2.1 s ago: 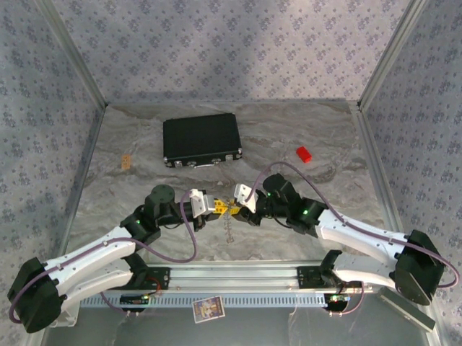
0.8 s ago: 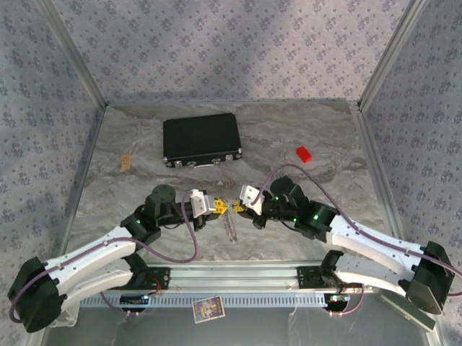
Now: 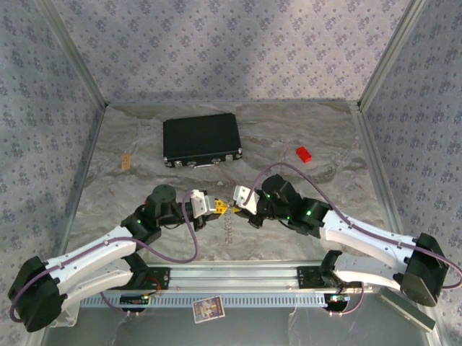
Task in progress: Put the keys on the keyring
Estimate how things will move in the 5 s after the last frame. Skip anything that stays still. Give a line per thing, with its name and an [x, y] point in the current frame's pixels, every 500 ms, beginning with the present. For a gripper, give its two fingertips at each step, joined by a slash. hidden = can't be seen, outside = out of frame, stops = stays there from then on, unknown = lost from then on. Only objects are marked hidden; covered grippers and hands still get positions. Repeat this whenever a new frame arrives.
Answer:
metal keyring disc with small rings: [228, 222] [228, 223] [219, 220] [203, 215] [197, 215] [203, 223] [207, 229] [208, 231] stops
robot's left gripper: [227, 208]/[227, 208] [226, 208]/[226, 208] [223, 200]/[225, 209] [183, 167]/[196, 176] [142, 167]/[159, 166] [145, 168]/[161, 167] [151, 169]/[166, 168] [151, 169]/[166, 168] [157, 170]/[172, 170] [163, 171]/[178, 172] [164, 171]/[179, 172]
robot's right gripper: [233, 207]/[233, 207] [234, 204]/[234, 204] [238, 203]/[238, 203] [219, 199]/[219, 198] [206, 195]/[206, 195] [230, 215]/[230, 215] [237, 235]/[237, 235] [244, 243]/[243, 240] [235, 228]/[237, 222] [237, 226]/[242, 223] [240, 233]/[244, 230]

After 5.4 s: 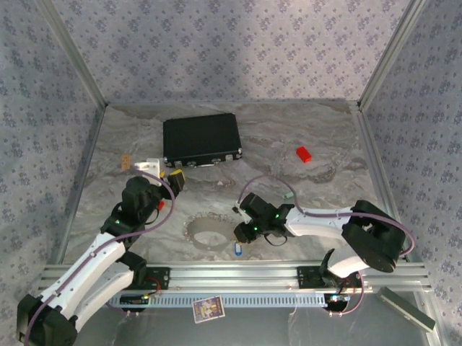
key with blue tag: [238, 248] [238, 248] [238, 248] [238, 247] [236, 244] [235, 244] [235, 244] [234, 243] [233, 243] [233, 243] [231, 238]
robot's right gripper: [237, 235]/[242, 232] [237, 235]/[240, 233] [236, 235]/[237, 234] [239, 229]/[239, 229] [244, 224]/[244, 224] [238, 227]/[238, 227] [235, 229]/[236, 228] [232, 229]/[233, 228] [230, 228]/[231, 227] [230, 228]/[231, 227] [229, 224]/[230, 224]

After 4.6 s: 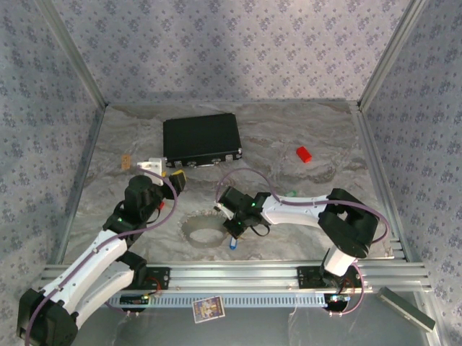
metal keyring disc with small rings: [205, 229] [206, 228] [212, 210] [215, 209] [219, 209] [217, 208] [217, 212] [215, 216] [216, 217] [212, 217] [212, 215]
key with blue tag: [233, 243] [230, 237] [223, 210] [223, 208] [223, 207] [217, 209] [215, 212] [220, 212] [224, 214] [219, 214] [214, 217]
robot's left gripper: [166, 171]/[181, 172] [167, 171]/[182, 172] [171, 159]/[185, 165] [189, 175]/[193, 179] [204, 192]/[206, 196] [210, 197]/[212, 202] [212, 198]/[213, 202] [208, 195]/[210, 201] [213, 198]/[214, 202] [212, 200]/[212, 200] [208, 203]/[208, 203]
robot's right gripper: [231, 227]/[231, 227] [228, 220]/[228, 220] [220, 193]/[220, 193] [217, 189]/[217, 189] [215, 191]/[215, 191] [214, 192]/[214, 192] [213, 194]/[213, 194] [214, 195]/[214, 195] [212, 197]/[212, 197] [212, 198]/[214, 189] [231, 192]/[234, 184]

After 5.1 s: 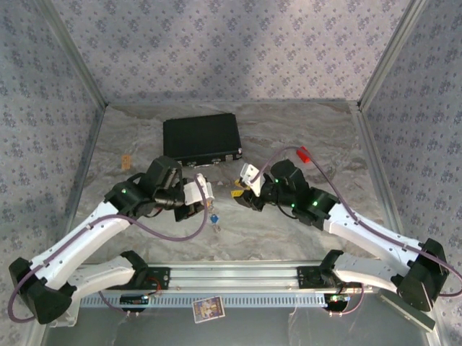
metal keyring disc with small rings: [212, 214] [209, 218] [209, 221] [212, 220] [211, 220] [212, 219] [218, 218] stops
key with blue tag: [214, 218] hidden [214, 221] [216, 221] [215, 222] [216, 222] [221, 219] [220, 222] [219, 224] [221, 221] [223, 224]
robot's left gripper: [207, 203]/[207, 204] [206, 206]/[206, 206] [207, 207]/[207, 207] [208, 206]/[208, 206] [208, 206]/[208, 206] [201, 191]/[205, 203] [210, 199]/[212, 207] [214, 202]/[215, 206] [215, 205]/[215, 205] [215, 205]/[215, 205] [215, 209]/[215, 209]
robot's right gripper: [232, 192]/[236, 184] [222, 213]/[223, 204] [214, 211]/[215, 204] [212, 210]/[212, 206] [211, 207]/[211, 207] [214, 205]/[214, 205] [219, 203]/[219, 203] [218, 204]/[218, 204] [218, 208]/[218, 204] [225, 209]/[226, 202] [220, 210]/[221, 203]

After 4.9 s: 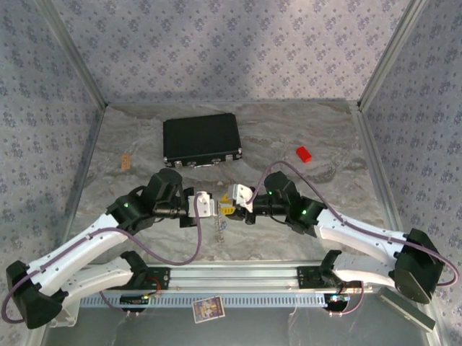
robot's left gripper: [215, 209]/[215, 209] [215, 208]/[215, 208] [216, 208]/[216, 208] [203, 187]/[208, 201] [204, 194]/[208, 204] [212, 198]/[215, 207] [216, 202]/[218, 210] [218, 207]/[218, 211] [218, 210]/[218, 210] stops

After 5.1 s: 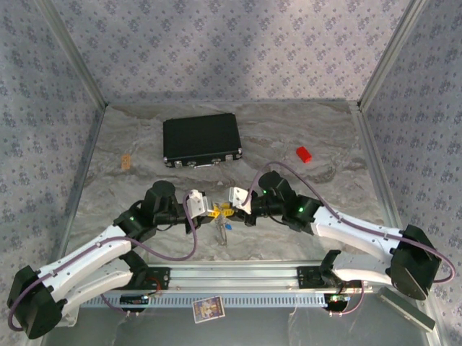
robot's right gripper: [222, 212]/[223, 208] [223, 213]/[223, 211] [221, 213]/[221, 213] [220, 214]/[220, 214] [225, 212]/[226, 205] [257, 191]/[264, 187] [288, 190]/[296, 191] [285, 196]/[294, 196] [282, 196]/[288, 197] stops

